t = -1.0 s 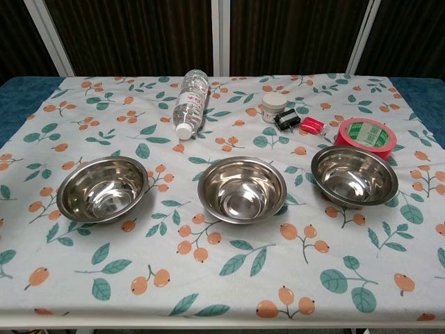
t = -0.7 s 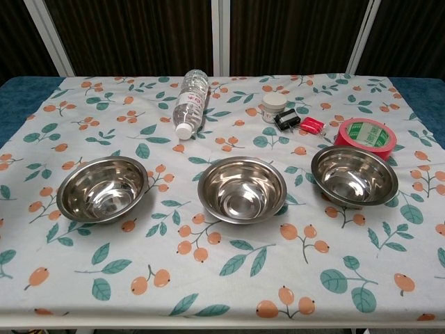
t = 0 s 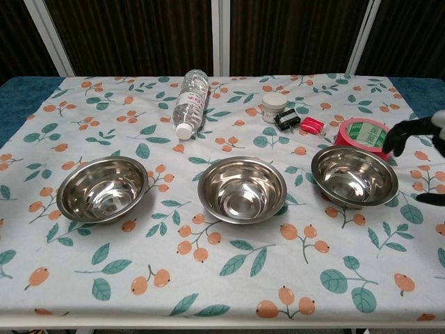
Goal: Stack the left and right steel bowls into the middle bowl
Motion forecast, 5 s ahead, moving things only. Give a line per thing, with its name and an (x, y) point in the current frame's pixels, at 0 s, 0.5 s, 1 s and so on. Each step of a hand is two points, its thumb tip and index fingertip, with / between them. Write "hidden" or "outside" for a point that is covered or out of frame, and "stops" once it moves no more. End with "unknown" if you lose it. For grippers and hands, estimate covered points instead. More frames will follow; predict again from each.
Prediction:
steel bowl: (354, 177) (354, 177) (345, 173) (339, 152) (286, 134) (248, 166) (238, 184) (236, 188) stops
left robot hand: outside outside outside outside outside outside outside outside (32, 251)/(91, 196) (68, 241)/(109, 202) (78, 238)/(100, 216)
right robot hand: (417, 198)/(396, 154) (378, 219)/(358, 182) (355, 207)/(357, 200) (341, 190)/(350, 184) (291, 177)/(299, 168) (266, 204)/(266, 188) (294, 202)/(260, 152) (339, 145)/(302, 85) outside outside outside

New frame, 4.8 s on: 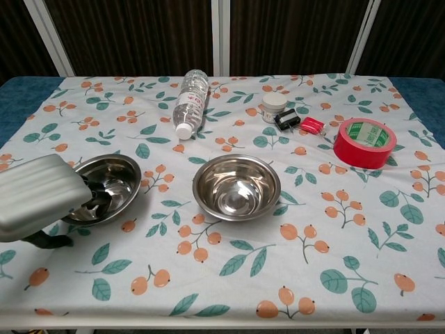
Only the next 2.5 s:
steel bowl: (97, 190) (113, 194) (124, 190) (152, 171) (214, 159) (260, 168)
left robot hand: (71, 241)/(99, 214) (89, 234)/(101, 219) (102, 225)/(104, 218) (129, 206)/(129, 199) (188, 191)/(188, 184) (232, 196)/(234, 189)

